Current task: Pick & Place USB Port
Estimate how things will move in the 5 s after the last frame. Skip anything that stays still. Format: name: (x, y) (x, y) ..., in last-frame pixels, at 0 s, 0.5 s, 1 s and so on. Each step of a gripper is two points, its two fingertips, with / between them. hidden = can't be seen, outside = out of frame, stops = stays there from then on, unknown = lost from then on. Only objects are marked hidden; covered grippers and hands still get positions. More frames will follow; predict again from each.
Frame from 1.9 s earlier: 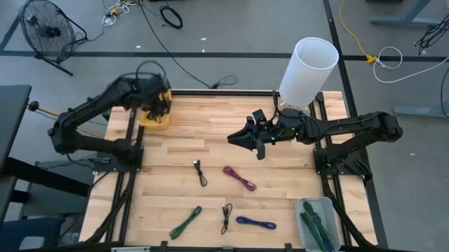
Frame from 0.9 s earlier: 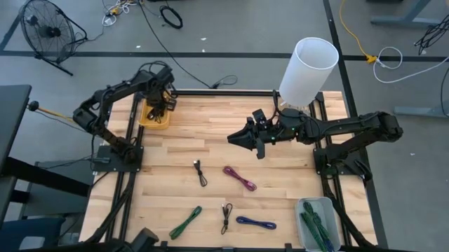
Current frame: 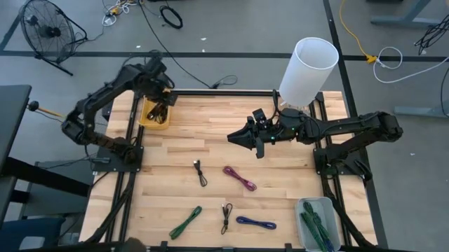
green cable bundle: (186, 223) (186, 223) (186, 223) (186, 223) (186, 223) (190, 220) (195, 216) (205, 175) (215, 136) (222, 135) (229, 134)
robot's left gripper: (164, 103)/(171, 105) (167, 134)/(171, 136) (179, 184)/(184, 189) (178, 216)/(183, 223) (182, 222)/(188, 228) (182, 221)/(187, 226) (193, 220)/(193, 220) (205, 171)/(206, 172) (221, 136)/(221, 137) (231, 137)/(231, 138) (231, 135)/(231, 136)

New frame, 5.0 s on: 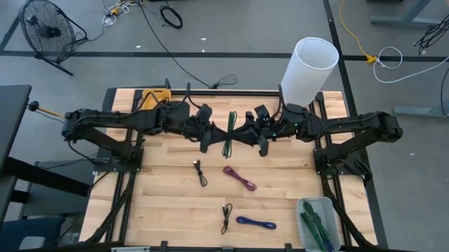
green cable bundle: (229, 134) (225, 132) (225, 132) (227, 133) (231, 135) (244, 144) (295, 188) (329, 213) (323, 215) (317, 217) (312, 219)
robot's left gripper: (231, 135)/(231, 136) (227, 134)/(227, 134) (225, 134)/(225, 134) (231, 137)/(231, 137) (231, 137)/(231, 139) (221, 137)/(221, 144) (214, 139)/(215, 146) stops
robot's right gripper: (229, 137)/(228, 135) (229, 137)/(228, 133) (229, 132)/(228, 128) (229, 129)/(228, 125) (228, 127)/(228, 127) (239, 137)/(239, 136) (287, 181)/(287, 181) (320, 206)/(320, 206) (322, 217)/(322, 217) (318, 215)/(319, 214) (316, 214)/(323, 210)

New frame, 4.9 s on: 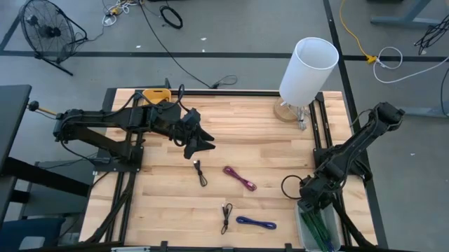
maroon cable bundle: (240, 178) (240, 178) (240, 178) (240, 178) (240, 178) (240, 178) (240, 178) (240, 178) (240, 178) (241, 176) (269, 189)
robot's right gripper: (316, 213)/(322, 209) (314, 213)/(318, 211) (279, 204)/(281, 204) (251, 190)/(252, 188) (241, 186)/(242, 184) (241, 181)/(243, 178) (239, 178)/(243, 174) (240, 180)/(243, 176) (241, 182)/(244, 177) (243, 182)/(244, 181) (255, 186)/(255, 186)

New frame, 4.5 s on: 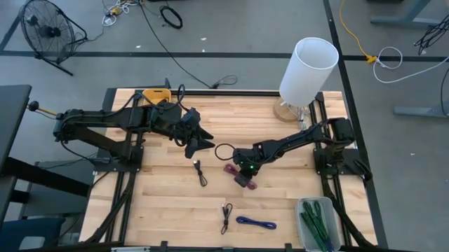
maroon cable bundle: (241, 176) (269, 189) (301, 205) (334, 225) (327, 228) (323, 225) (319, 223) (317, 221) stops
robot's right gripper: (243, 182)/(244, 181) (255, 186)/(255, 186) (306, 207)/(306, 207) (337, 226)/(337, 226) (329, 228)/(329, 228) (322, 226)/(323, 226) (320, 228)/(325, 225) (321, 228)/(325, 226) (286, 215)/(288, 215) (267, 201)/(266, 200) (259, 235)/(260, 231)

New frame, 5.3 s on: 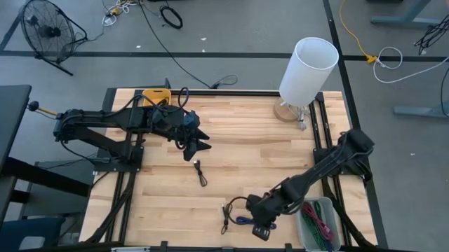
blue cable bundle: (256, 223) (256, 223) (257, 224) (259, 223) (293, 222) (319, 223) (328, 224) (327, 223) (325, 222) (323, 220) (321, 220)
robot's right gripper: (256, 228)/(258, 225) (258, 224)/(258, 222) (257, 227)/(259, 221) (260, 223)/(261, 223) (279, 226)/(279, 225) (324, 221)/(324, 221) (333, 223)/(333, 223) (326, 221)/(327, 220) (324, 222)/(329, 219) (316, 222)/(320, 219) (273, 194)/(273, 192)

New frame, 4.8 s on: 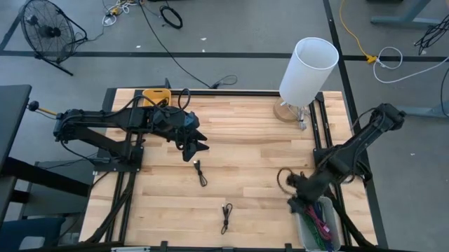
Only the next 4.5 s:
black USB cable: (200, 173) (200, 173) (200, 173) (200, 173) (200, 173) (200, 173) (200, 173) (200, 173) (193, 164) (172, 136)
robot's left gripper: (206, 140)/(208, 148) (206, 139)/(208, 147) (207, 139)/(209, 147) (197, 155)/(202, 161) (194, 166)/(202, 169) (192, 173)/(201, 176) (197, 173)/(206, 176) (195, 177)/(199, 179) (194, 170)/(194, 171) (173, 137)/(173, 137)
robot's right gripper: (293, 214)/(295, 212) (266, 153)/(266, 150) (264, 141)/(265, 137) stops

